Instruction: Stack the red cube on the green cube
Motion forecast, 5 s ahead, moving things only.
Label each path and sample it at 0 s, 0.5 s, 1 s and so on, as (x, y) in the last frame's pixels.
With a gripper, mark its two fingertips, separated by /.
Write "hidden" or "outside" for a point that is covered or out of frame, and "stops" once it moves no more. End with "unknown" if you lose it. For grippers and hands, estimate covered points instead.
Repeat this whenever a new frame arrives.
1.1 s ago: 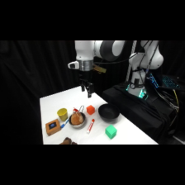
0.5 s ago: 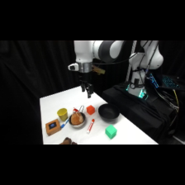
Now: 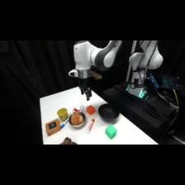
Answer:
red cube: (91, 110) (91, 110) (91, 110) (91, 110) (90, 110) (90, 109) (92, 109) (97, 109) (102, 110) (107, 113) (112, 118)
black robot gripper: (82, 94)/(88, 100) (83, 99)/(89, 105) (86, 103)/(92, 109) (87, 105)/(93, 111) (87, 106)/(93, 112) (88, 106)/(92, 111) (90, 106)/(94, 111) (95, 107)/(99, 111) (100, 107)/(105, 112) (105, 110)/(110, 116) (110, 115)/(116, 121)

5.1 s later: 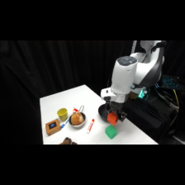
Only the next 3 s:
red cube: (113, 119) (111, 122) (110, 125) (111, 126) stops
black robot gripper: (111, 115)/(116, 121) (109, 119)/(115, 126) (108, 122)/(114, 129) (109, 123)/(114, 130) (108, 122)/(117, 132) (106, 121)/(118, 132) (106, 120)/(118, 131)

